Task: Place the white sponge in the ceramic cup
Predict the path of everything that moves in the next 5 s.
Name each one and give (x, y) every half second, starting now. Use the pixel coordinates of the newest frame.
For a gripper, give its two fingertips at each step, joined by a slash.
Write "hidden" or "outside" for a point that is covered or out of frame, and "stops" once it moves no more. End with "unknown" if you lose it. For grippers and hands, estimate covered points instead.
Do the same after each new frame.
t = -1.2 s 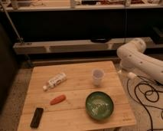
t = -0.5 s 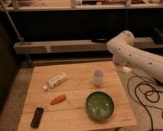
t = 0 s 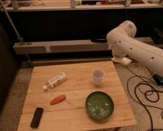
white sponge: (121, 61) (114, 51) (107, 48) (104, 51) (101, 54) (100, 58) (99, 61) (98, 64) (98, 66) (98, 67) (99, 68)
robot's right gripper: (119, 60)/(119, 59) (113, 50)/(114, 49) (105, 48)/(106, 47) (102, 49)/(102, 48) (100, 53)/(100, 52) (99, 56)/(99, 55) (98, 59)/(98, 58) (97, 63)/(97, 62) (97, 65)/(97, 64) (97, 67)/(97, 64) (97, 68)/(97, 65)

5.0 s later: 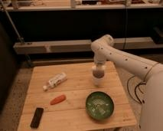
robot's right gripper: (97, 68)/(97, 65) (97, 70)/(98, 64) (97, 70)/(97, 64) (97, 70)/(97, 64) (97, 70)/(97, 64) (97, 70)/(97, 64) (96, 70)/(96, 64) (96, 70)/(96, 64) (96, 71)/(96, 65) (96, 71)/(96, 64) (95, 73)/(96, 63)

